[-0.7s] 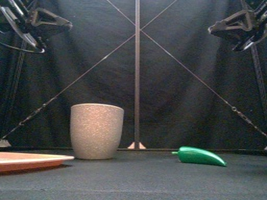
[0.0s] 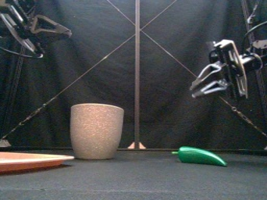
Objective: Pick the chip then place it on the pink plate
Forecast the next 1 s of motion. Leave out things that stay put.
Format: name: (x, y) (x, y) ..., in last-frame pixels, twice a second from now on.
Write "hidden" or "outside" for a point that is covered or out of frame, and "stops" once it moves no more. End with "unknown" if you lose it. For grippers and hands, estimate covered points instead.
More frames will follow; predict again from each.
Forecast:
robot's right gripper: (202, 86) (198, 130) (188, 141)

